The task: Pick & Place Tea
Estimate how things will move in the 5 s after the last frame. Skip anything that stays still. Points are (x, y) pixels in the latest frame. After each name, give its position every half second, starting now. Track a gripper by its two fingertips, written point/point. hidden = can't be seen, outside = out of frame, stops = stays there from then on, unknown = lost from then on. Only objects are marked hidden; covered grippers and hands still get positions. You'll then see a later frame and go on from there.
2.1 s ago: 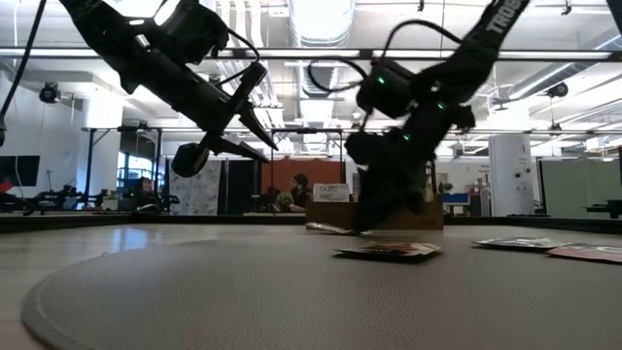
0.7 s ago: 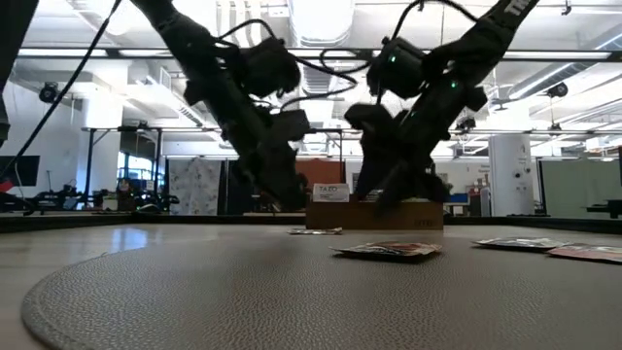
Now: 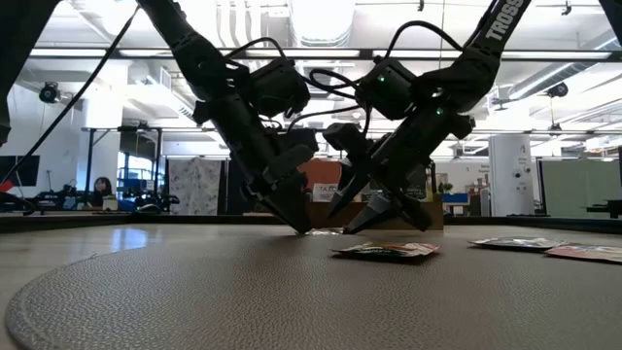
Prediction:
yellow tea packet: (319, 231) (319, 230) (318, 228) (330, 204) (361, 187) (397, 186) (412, 187) (414, 190) (414, 194) stops
robot's left gripper: (301, 233)/(305, 232) (299, 235)/(303, 234) (299, 236)/(303, 234) (307, 195)/(312, 191) (301, 98)/(307, 91) (299, 86)/(305, 78) (296, 90)/(302, 83) (296, 90)/(302, 83) (296, 90)/(302, 82) (297, 87)/(303, 79) (307, 85)/(314, 75)
robot's right gripper: (329, 221)/(345, 236) (340, 231)/(350, 238) (346, 234)/(347, 235) (336, 188)/(336, 188) (399, 146)/(399, 146) (420, 163)/(420, 163) (425, 179)/(425, 179) (429, 188)/(429, 188) (426, 182)/(427, 181) (437, 148)/(438, 149) (456, 130)/(455, 140)

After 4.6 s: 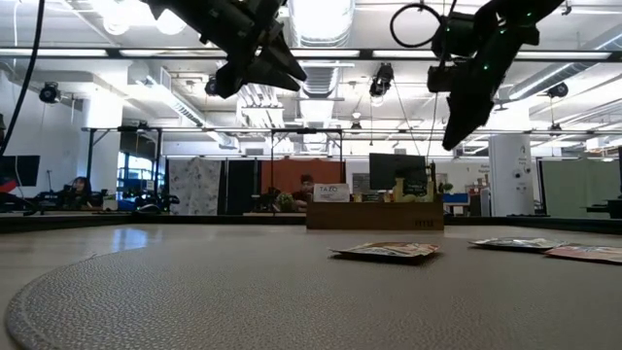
yellow tea packet: (517, 243) (517, 243) (517, 243) (511, 242) (482, 238) (454, 234) (429, 231) (420, 232) (411, 232) stops
orange foil tea packet: (385, 250) (385, 250) (385, 250) (382, 250) (370, 249) (358, 248) (343, 247) (318, 246) (294, 245) stops
red and orange tea packet: (592, 253) (592, 253) (592, 253) (587, 252) (561, 249) (536, 246) (512, 243) (494, 243) (476, 243) stops
round grey leather mat: (362, 292) (362, 292) (362, 292) (359, 292) (343, 291) (328, 291) (312, 290) (293, 289) (274, 287) stops
robot's left gripper: (297, 86)/(304, 78) (315, 89)/(322, 78) (331, 111)/(341, 94) (287, 146)/(295, 134) (264, 196)/(273, 188) (244, 263)/(253, 261) (197, 277)/(203, 277) (245, 169)/(253, 163) (311, 117)/(321, 107) (319, 168)/(329, 160) (341, 191)/(350, 183)
robot's right gripper: (443, 147)/(444, 149) (465, 126)/(462, 137) (543, 145)/(540, 159) (566, 229)/(564, 235) (520, 245)/(519, 249) (452, 238)/(458, 240) (428, 232)/(440, 232) (393, 185)/(405, 192) (440, 188)/(449, 192) (450, 226)/(459, 230) (432, 226)/(440, 230)

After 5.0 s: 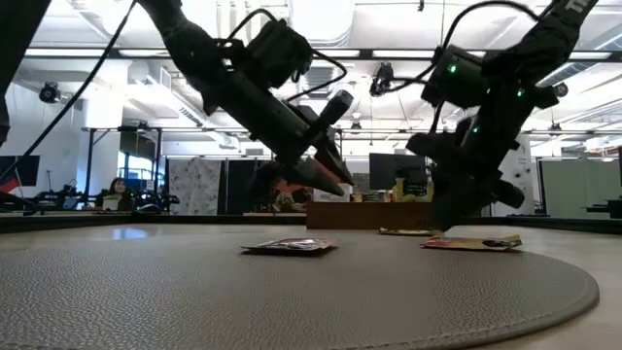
yellow tea packet: (409, 232) (407, 232) (405, 231) (398, 230) (389, 226) (384, 216) (378, 207) (351, 128) (331, 107) (322, 94) (327, 87)
robot's left gripper: (341, 191)/(350, 183) (340, 198)/(349, 190) (339, 195)/(347, 187) (352, 218)/(360, 209) (354, 229)/(363, 221) (366, 227)/(373, 222) (364, 192)/(364, 192) (339, 104)/(339, 104) (312, 95)/(312, 95) (304, 53)/(304, 53) (312, 70)/(312, 70)
robot's right gripper: (432, 226)/(440, 230) (428, 234)/(436, 238) (417, 218)/(425, 222) (416, 239)/(423, 242) (411, 237)/(417, 240) (409, 235)/(415, 238) (401, 187)/(406, 192) (405, 69)/(406, 77) (380, 56)/(380, 64) (346, 45)/(347, 52) (347, 45)/(346, 50)

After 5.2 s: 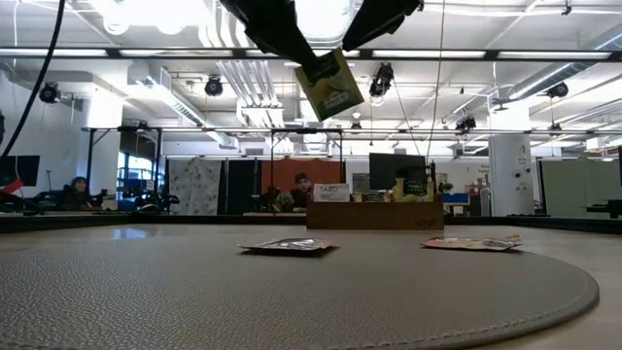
yellow tea packet: (329, 85) (339, 85) (340, 85) (343, 96) (346, 98) (354, 104) (391, 135) (419, 164) (411, 186) (413, 198) (418, 200)
robot's left gripper: (315, 65)/(315, 65) (323, 66)/(323, 66) (325, 64)/(325, 64) (329, 73)/(329, 73) (331, 76)/(331, 76) (331, 77)/(331, 77) (314, 58)/(317, 54) (293, 54)/(296, 49) (285, 74)/(289, 70) (281, 84)/(285, 80) (280, 86)/(284, 83)
robot's right gripper: (346, 46)/(345, 50) (346, 46)/(345, 51) (342, 66)/(341, 69) (342, 70)/(341, 72) (346, 77)/(346, 79) (351, 85)/(351, 85) (393, 112)/(393, 112) (415, 149)/(415, 149) (407, 172)/(407, 172) (415, 187)/(415, 187) (423, 192)/(423, 192)

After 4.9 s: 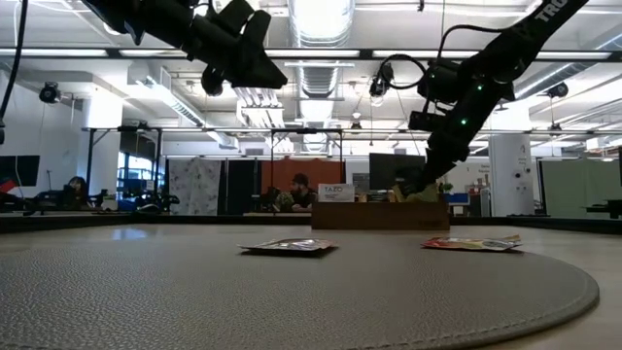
red and orange tea packet: (472, 243) (472, 243) (472, 243) (472, 243) (472, 243) (472, 243) (472, 243) (472, 243) (467, 242) (453, 239) (439, 236)
round grey leather mat: (270, 287) (270, 287) (270, 287) (270, 287) (270, 287) (270, 287) (270, 287) (270, 287) (271, 284) (275, 275) (278, 267)
robot's left gripper: (280, 85)/(285, 81) (277, 91)/(282, 88) (276, 103)/(280, 99) (265, 99)/(267, 90) (228, 62)/(228, 46) (181, 119)/(177, 107) (226, 151)/(218, 146) (273, 216)/(267, 221) (269, 229)/(261, 232) (262, 232)/(256, 231) (288, 175)/(285, 174)
robot's right gripper: (418, 189)/(418, 189) (434, 183)/(433, 181) (428, 147)/(429, 151) (469, 143)/(470, 154) (437, 123)/(443, 148) (313, 161)/(334, 188) (316, 201)/(342, 218) (296, 193)/(328, 215) (313, 233)/(344, 251) (306, 236)/(331, 250) (330, 223)/(353, 235)

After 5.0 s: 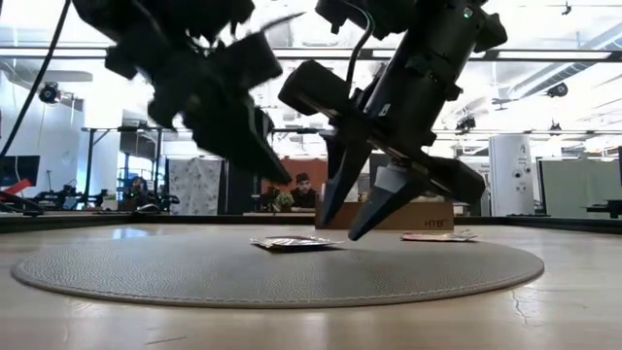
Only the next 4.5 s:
red and orange tea packet: (439, 236) (436, 236) (455, 239) (454, 239) (453, 239) (453, 239) (453, 239) (443, 238) (431, 237) (419, 236)
round grey leather mat: (278, 267) (275, 270) (271, 272) (273, 280) (274, 284) (274, 284) (274, 284) (268, 280) (261, 276) (254, 271)
robot's left gripper: (288, 175)/(285, 174) (270, 238)/(267, 236) (271, 244)/(271, 241) (271, 242)/(272, 237) (277, 214)/(279, 208) (276, 196)/(275, 191) (261, 233)/(258, 231) (276, 212)/(274, 208) (262, 225)/(259, 223) (254, 238)/(252, 234)
robot's right gripper: (330, 223)/(353, 235) (339, 236)/(365, 249) (320, 235)/(345, 251) (318, 227)/(327, 233) (345, 192)/(345, 192) (366, 181)/(372, 186) (339, 205)/(380, 233) (312, 222)/(357, 254) (308, 221)/(350, 251) (301, 217)/(337, 242)

